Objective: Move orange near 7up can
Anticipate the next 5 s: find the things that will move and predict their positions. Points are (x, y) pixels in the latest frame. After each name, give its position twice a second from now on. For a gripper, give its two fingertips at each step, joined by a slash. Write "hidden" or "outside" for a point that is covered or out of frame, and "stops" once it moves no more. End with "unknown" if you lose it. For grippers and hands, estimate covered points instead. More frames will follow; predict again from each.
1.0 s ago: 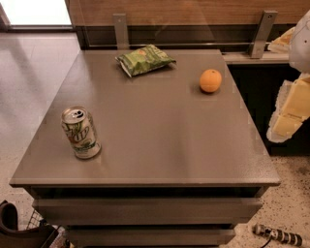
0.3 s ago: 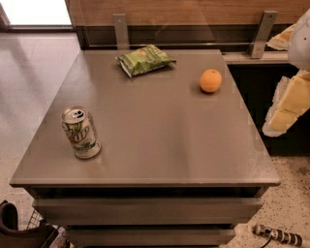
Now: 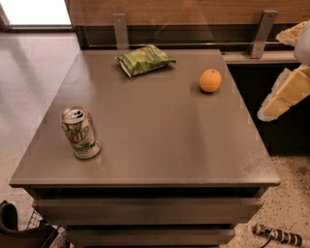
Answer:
robot gripper with yellow fingers: (262, 117)/(277, 37) (241, 101)/(268, 42) (224, 96)/(258, 53) (212, 95)/(243, 58) (201, 93)/(230, 62) (200, 94)/(228, 63) (200, 97)/(227, 69) (200, 92)/(218, 72) (199, 87)/(209, 74) (198, 86)/(208, 73) (196, 85)/(208, 70)

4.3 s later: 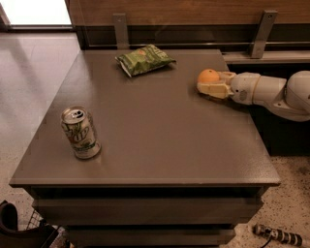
orange: (208, 80) (208, 78) (207, 76) (203, 82) (188, 111) (159, 136) (140, 144) (133, 141) stops
robot gripper with yellow fingers: (198, 87)/(208, 74) (197, 86)/(208, 71) (195, 85)/(208, 68) (190, 92)/(204, 73) (175, 122)/(189, 101) (146, 148)/(159, 124) (128, 157)/(140, 132) (121, 154)/(133, 128) (119, 155)/(131, 128) (118, 153)/(130, 126) (115, 169)/(141, 117)

